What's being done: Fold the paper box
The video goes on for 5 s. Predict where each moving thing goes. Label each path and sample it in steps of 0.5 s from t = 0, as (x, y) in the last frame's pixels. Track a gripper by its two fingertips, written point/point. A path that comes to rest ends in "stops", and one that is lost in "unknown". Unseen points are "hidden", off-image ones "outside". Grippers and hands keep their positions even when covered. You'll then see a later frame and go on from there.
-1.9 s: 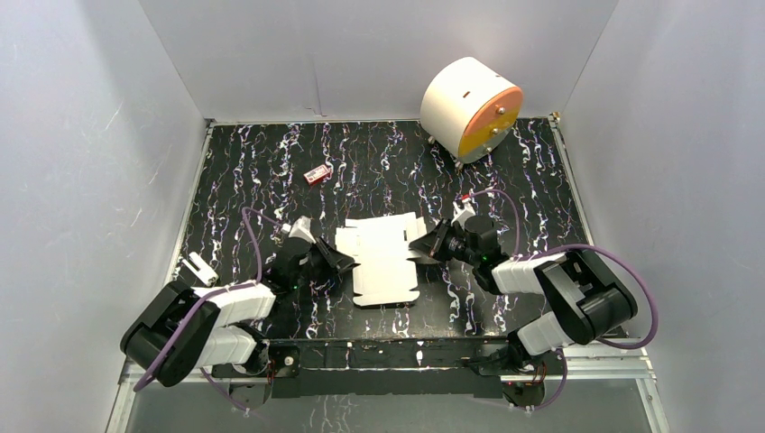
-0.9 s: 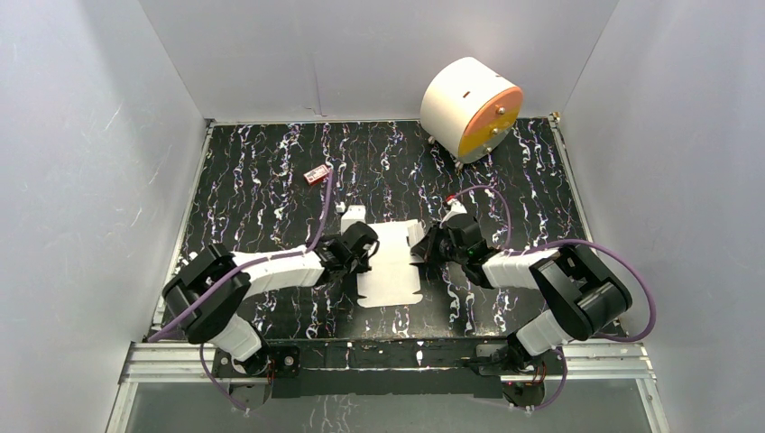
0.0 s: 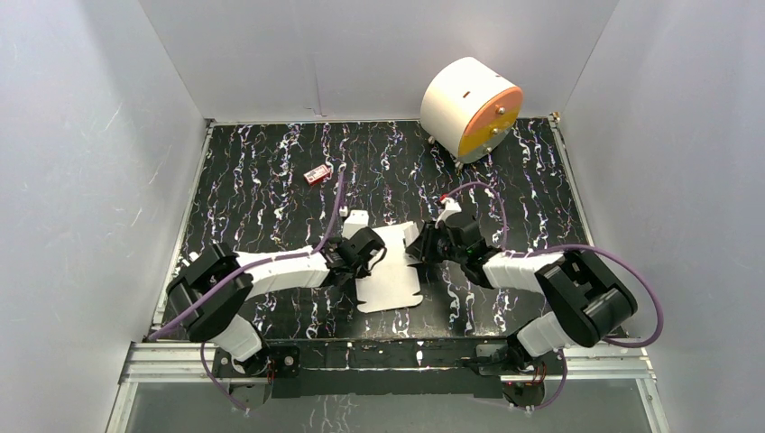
robot's left gripper: (356, 264)/(359, 264) (344, 265)/(350, 264) (321, 247)/(337, 241) (326, 249)/(341, 241) (340, 251)/(343, 249) (348, 242)/(349, 241) stops
robot's right gripper: (407, 248)/(412, 248) (410, 245)/(425, 245) (409, 253)/(424, 253) (409, 257)/(424, 256) (412, 258)/(427, 258) (412, 257)/(426, 259) (414, 259)/(424, 261) (413, 259)/(420, 261) (415, 256)/(418, 258) (417, 252)/(417, 252) (411, 249)/(411, 249)

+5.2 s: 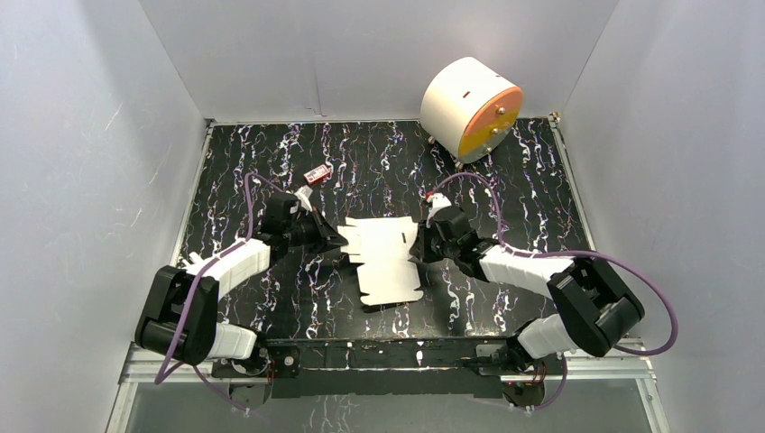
white paper box blank: (385, 260) (384, 259) (382, 259) (381, 260) (378, 266) (377, 272) stops
robot's left gripper: (346, 243)/(348, 242) (346, 249)/(347, 248) (344, 244)/(345, 243) (345, 236)/(347, 235) (345, 241)/(347, 241) (345, 244)/(347, 244) (345, 244)/(347, 244) (345, 244)/(347, 244) (341, 243)/(344, 243) (318, 223)/(333, 220) (335, 259)/(348, 254)
robot's right gripper: (410, 251)/(411, 250) (409, 253)/(411, 252) (407, 243)/(417, 239) (405, 228)/(421, 216) (392, 222)/(401, 212) (388, 232)/(392, 226) (388, 234)/(389, 232) (386, 234)/(386, 233) (385, 233)/(385, 233) (386, 229)/(386, 229) (391, 238)/(391, 238)

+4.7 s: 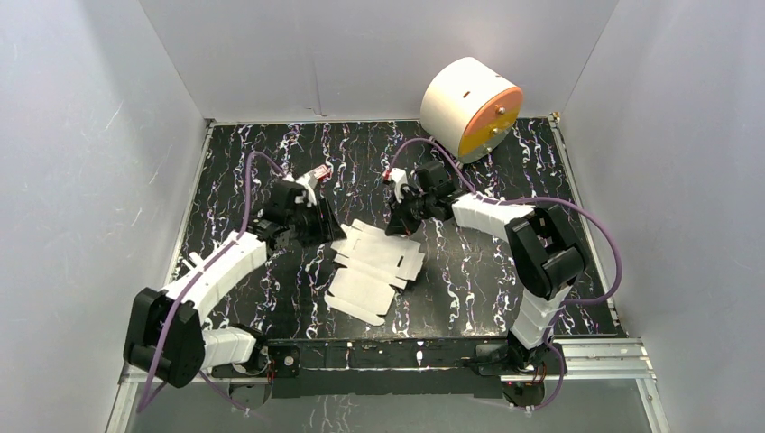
robot's left gripper: (331, 240)/(345, 235) (337, 262)/(348, 258) (334, 270)/(346, 265) (332, 233)/(347, 231) (348, 242)/(352, 241) (351, 234)/(352, 234) (355, 230)/(356, 230) (355, 228)/(356, 229) (350, 226)/(356, 227) (351, 234)/(363, 233) (368, 257)/(373, 256)
robot's right gripper: (386, 231)/(386, 231) (393, 241)/(395, 240) (390, 241)/(393, 239) (395, 240)/(402, 235) (399, 238)/(407, 233) (398, 235)/(406, 228) (397, 232)/(402, 228) (395, 234)/(397, 232) stops

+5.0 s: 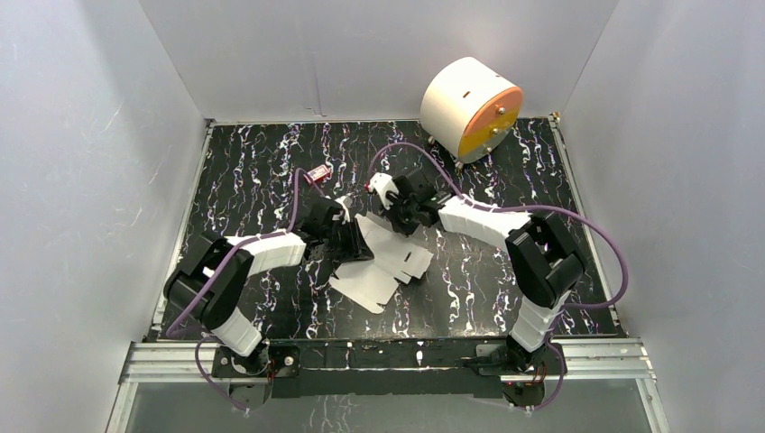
robot's left gripper: (368, 258)/(373, 256) (372, 257)/(376, 255) (365, 255)/(370, 253) (359, 268)/(363, 266) (362, 266)/(366, 264) (361, 267)/(364, 265) (358, 264)/(360, 261) (363, 258)/(364, 257) (367, 257)/(368, 256) (370, 255)/(371, 254) (357, 252)/(358, 251)
robot's right gripper: (394, 229)/(394, 229) (396, 230)/(396, 230) (393, 226)/(393, 226) (388, 223)/(388, 223) (384, 231)/(384, 231) stops

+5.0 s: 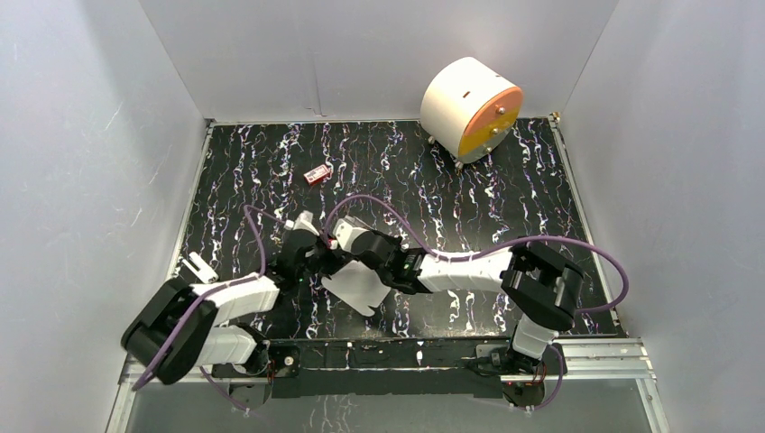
white paper box blank: (371, 266) (375, 263) (376, 254) (383, 254) (384, 254) (384, 254) (380, 257) stops
robot's left gripper: (356, 252)/(358, 251) (319, 242)/(324, 237) (316, 232)/(328, 221) (319, 221)/(334, 211) (325, 225)/(343, 219) (329, 228)/(347, 224) (327, 230)/(345, 225) (321, 227)/(340, 220) (325, 223)/(343, 214) (332, 228)/(350, 221) (337, 234)/(356, 229)

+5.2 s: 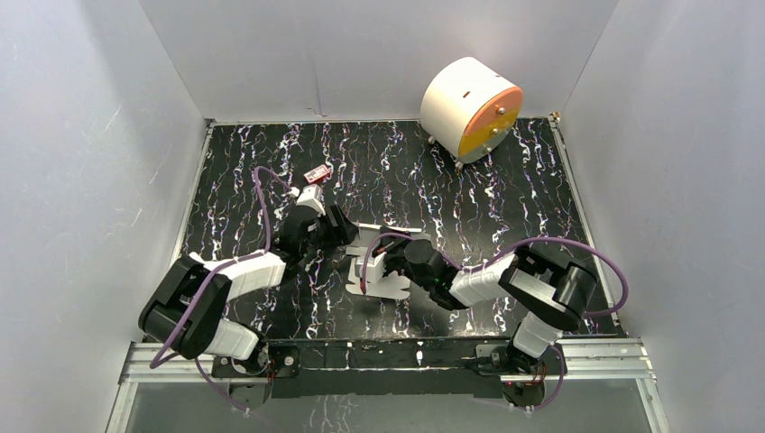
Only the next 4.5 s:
robot's left gripper: (339, 233)/(358, 228) (336, 233)/(356, 227) (328, 251)/(342, 244) (340, 255)/(349, 249) (345, 252)/(350, 250) (346, 255)/(351, 253) (354, 253)/(358, 252) (362, 249)/(367, 250) (350, 240)/(359, 241) (323, 230)/(335, 228)

